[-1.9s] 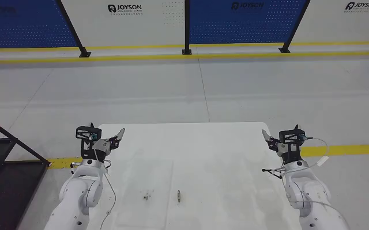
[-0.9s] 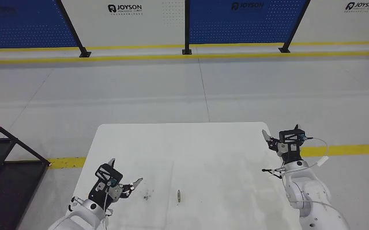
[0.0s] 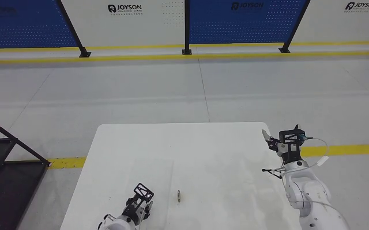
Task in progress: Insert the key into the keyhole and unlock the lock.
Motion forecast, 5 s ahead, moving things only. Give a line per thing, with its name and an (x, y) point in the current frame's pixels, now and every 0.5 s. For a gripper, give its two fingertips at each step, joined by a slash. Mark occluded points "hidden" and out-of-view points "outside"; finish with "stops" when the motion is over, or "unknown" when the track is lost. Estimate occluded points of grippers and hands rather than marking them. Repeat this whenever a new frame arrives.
robot's left gripper: (138, 192)/(155, 205) (142, 193)/(153, 202) (147, 196)/(148, 197) (147, 195)/(147, 195) (148, 180)/(149, 180) (129, 173)/(129, 173) stops
robot's right gripper: (261, 131)/(298, 126) (261, 131)/(298, 126) (261, 131)/(298, 126) (261, 131)/(298, 126) (260, 131)/(297, 126) (208, 177)/(236, 152) (178, 212)/(199, 180) (176, 215)/(196, 183) (169, 213)/(191, 185) (172, 201)/(185, 187) (177, 194)/(179, 192)

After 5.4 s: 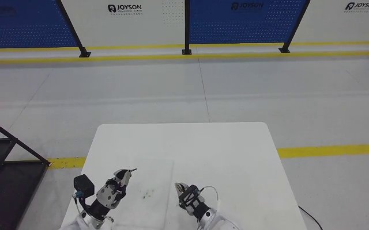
small silver key: (133, 170) (139, 170) (146, 170) (157, 173) (166, 177) (169, 178) stops
brass padlock: (179, 189) (182, 183) (185, 177) (186, 174) (185, 174) (184, 175) (182, 175) (181, 176) stops
robot's left gripper: (131, 170)/(131, 170) (135, 170)/(135, 170) (138, 169)/(138, 169) (152, 173)/(152, 174) (162, 177)/(162, 177) (165, 179)/(165, 179) (164, 177)/(164, 178) (165, 177)/(165, 177) (165, 172)/(165, 182) (162, 173)/(163, 182) (163, 176)/(164, 180)
robot's right gripper: (177, 185)/(177, 185) (182, 179)/(182, 179) (181, 178)/(182, 177) (185, 172)/(185, 171) (182, 172)/(182, 171) (180, 173)/(180, 172) (180, 173)/(180, 173) (176, 176)/(176, 175) (176, 176)/(176, 176) (178, 175)/(178, 175) (175, 174)/(175, 174)

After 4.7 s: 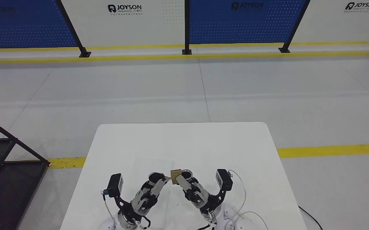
small silver key: (171, 178) (170, 179) (168, 180) (168, 181) (169, 182) (168, 181) (169, 179) (167, 180) (150, 197) (145, 198) (146, 198)
brass padlock: (179, 176) (178, 177) (177, 178) (176, 178) (176, 176) (175, 176) (177, 174) (176, 174) (153, 192) (148, 194) (155, 192)
robot's left gripper: (163, 174)/(164, 182) (163, 178)/(163, 178) (163, 178)/(163, 179) (165, 181)/(166, 182) (167, 183)/(168, 184) (167, 181)/(167, 182) (166, 180)/(167, 181) (142, 169)/(158, 193) (95, 170)/(114, 195) (99, 169)/(119, 193) (97, 169)/(117, 193)
robot's right gripper: (176, 175)/(176, 174) (174, 174)/(174, 174) (171, 178)/(171, 177) (173, 178)/(173, 178) (173, 178)/(173, 177) (172, 177)/(172, 177) (173, 176)/(173, 175) (174, 171)/(174, 170) (146, 196)/(147, 195) (136, 204)/(149, 192) (145, 201)/(170, 177)

